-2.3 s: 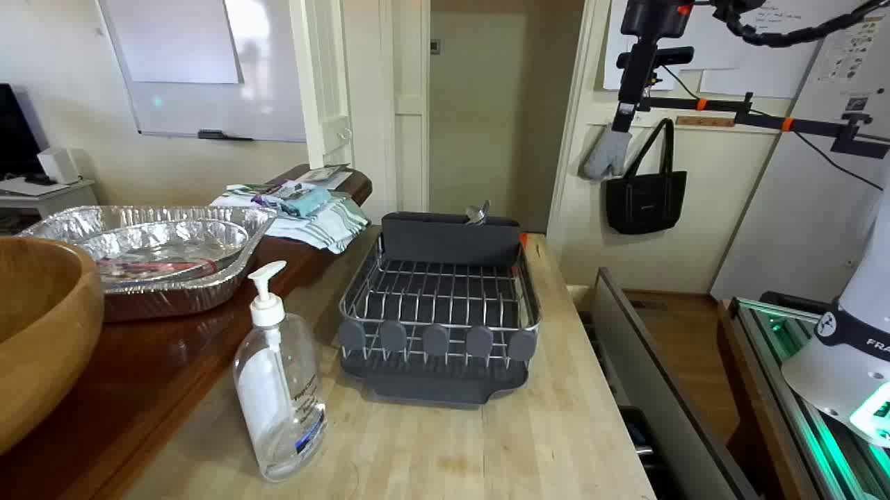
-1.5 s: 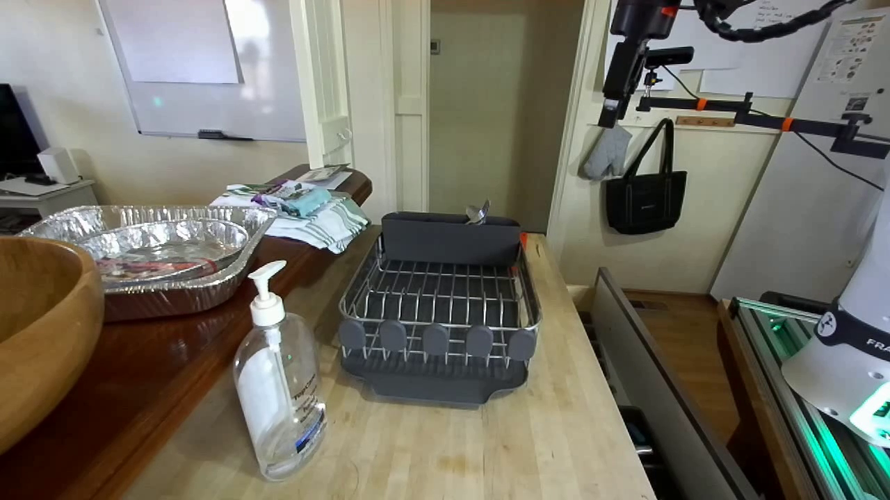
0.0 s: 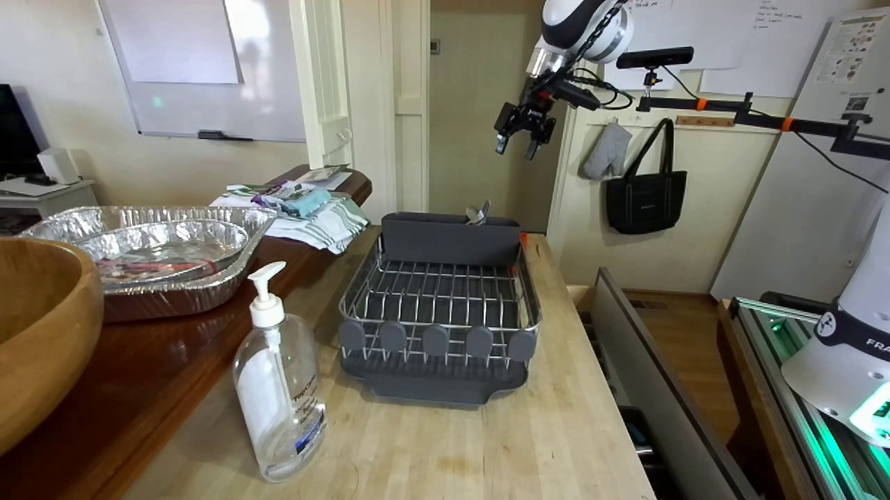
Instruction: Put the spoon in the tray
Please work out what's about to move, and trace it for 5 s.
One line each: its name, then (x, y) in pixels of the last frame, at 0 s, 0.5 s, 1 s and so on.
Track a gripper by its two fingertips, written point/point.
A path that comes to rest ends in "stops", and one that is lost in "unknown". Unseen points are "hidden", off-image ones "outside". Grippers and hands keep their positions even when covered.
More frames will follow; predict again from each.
gripper: (527, 160)/(501, 155) (521, 169)/(495, 165) (521, 168)/(494, 165) (512, 179)/(486, 178) (503, 200)/(480, 200) (500, 203)/(477, 204) (496, 208)/(473, 209) (492, 224)/(471, 226) (487, 232)/(467, 235) (480, 240)/(470, 242) (474, 242)/(474, 242)

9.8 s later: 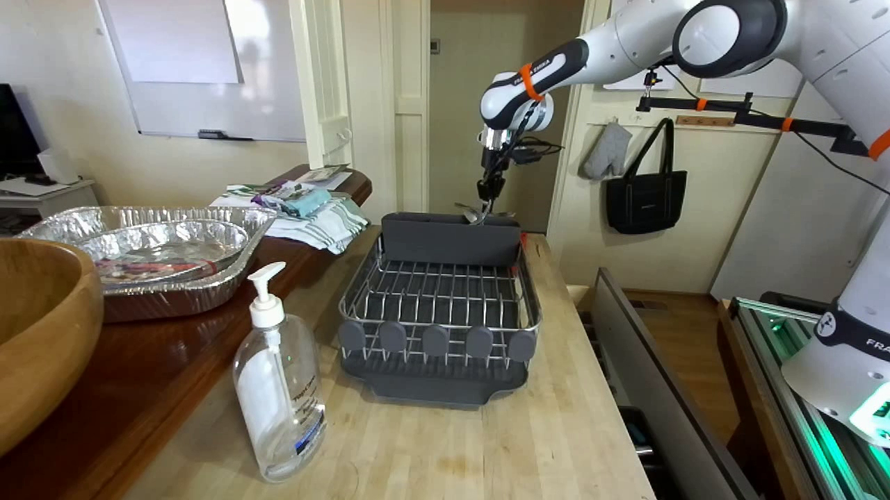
metal spoon: (487, 211) (504, 191) (516, 180) (521, 177) (521, 176) (523, 180) (525, 184) (523, 192) (517, 196) (512, 200) (510, 211)
gripper: (488, 213)/(487, 214) (507, 192)/(507, 193) (518, 179)/(518, 180) (520, 175)/(521, 177) (521, 175)/(523, 177) (521, 178)/(523, 180) (525, 180)/(527, 182) (523, 187)/(526, 189) (514, 192)/(517, 194) (509, 195)/(512, 197) (508, 204)/(511, 206)

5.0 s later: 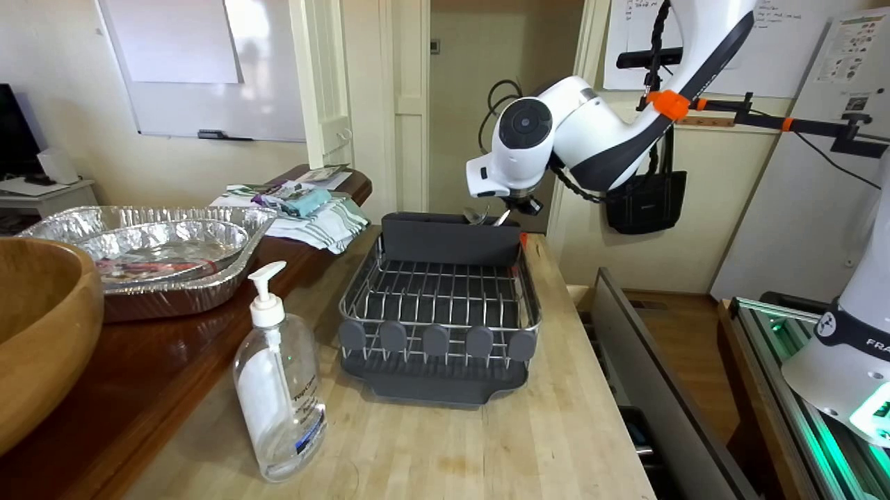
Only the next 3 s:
metal spoon: (510, 211) (509, 219) (509, 226) stops
gripper: (508, 204)/(511, 206) (507, 212)/(511, 214) (496, 206)/(513, 220) (488, 194)/(515, 220) (488, 187)/(511, 216) (498, 183)/(510, 211) (506, 168)/(505, 187)

